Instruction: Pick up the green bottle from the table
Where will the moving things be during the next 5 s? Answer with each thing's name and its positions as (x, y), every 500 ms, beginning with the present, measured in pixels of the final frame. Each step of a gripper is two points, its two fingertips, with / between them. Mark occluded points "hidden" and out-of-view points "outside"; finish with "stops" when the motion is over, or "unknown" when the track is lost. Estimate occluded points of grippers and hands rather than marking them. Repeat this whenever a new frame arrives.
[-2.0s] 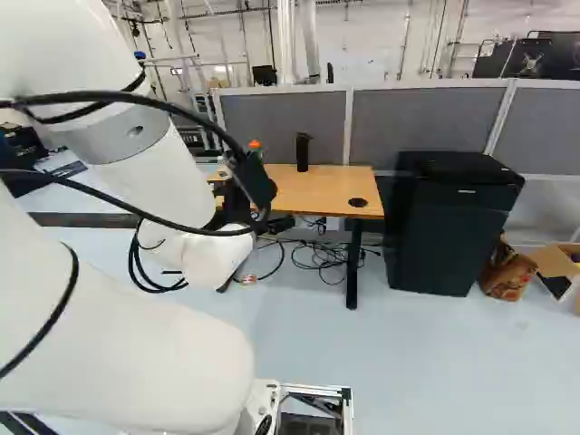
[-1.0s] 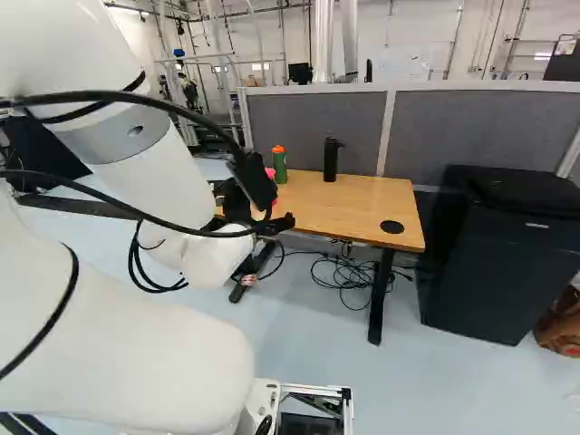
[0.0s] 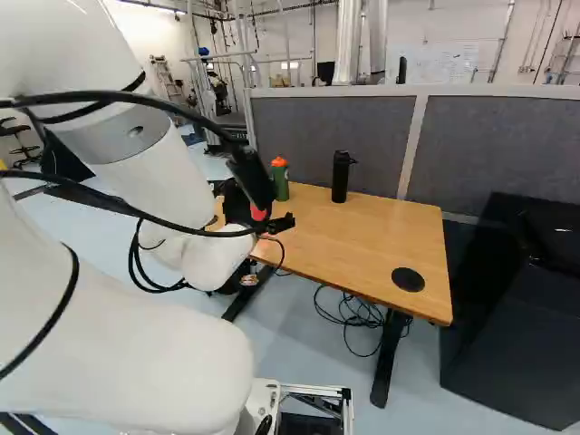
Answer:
green bottle with orange cap: (280, 179) (269, 186) (265, 188) (265, 188) (265, 188) hidden (265, 188) (265, 188) (265, 188) hidden (265, 188)
robot gripper: (241, 203)/(293, 219) (243, 201)/(295, 217) (246, 198)/(297, 214) (251, 193)/(300, 207) (256, 186)/(304, 199) (262, 181)/(305, 193) (262, 177)/(303, 188) (261, 175)/(301, 185) (259, 173)/(297, 181) (256, 173)/(293, 181) (254, 176)/(288, 183)

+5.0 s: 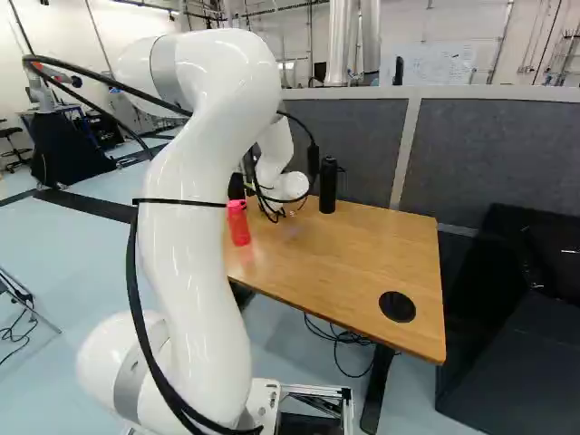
robot gripper: (254, 176)/(288, 183) (252, 179)/(285, 186) (258, 181)/(280, 186) (261, 177)/(279, 181) (263, 169)/(283, 174) (267, 164)/(287, 168) (271, 160)/(291, 165) (275, 161)/(296, 166) (276, 164)/(298, 169) (276, 168)/(299, 173) (275, 169)/(298, 175)

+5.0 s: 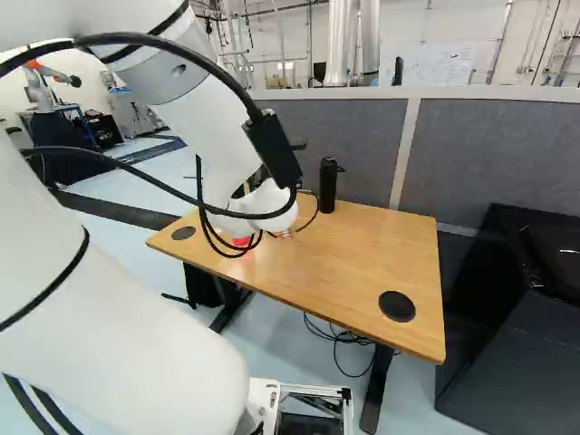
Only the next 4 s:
green bottle with orange cap: hidden hidden hidden (275, 188) (270, 200) (268, 207) (266, 214) stops
robot gripper: (275, 169)/(298, 175) (275, 171)/(297, 177) (271, 176)/(295, 182) (265, 185)/(289, 191) (259, 197)/(285, 203) (257, 204)/(283, 210) (255, 210)/(281, 216) stops

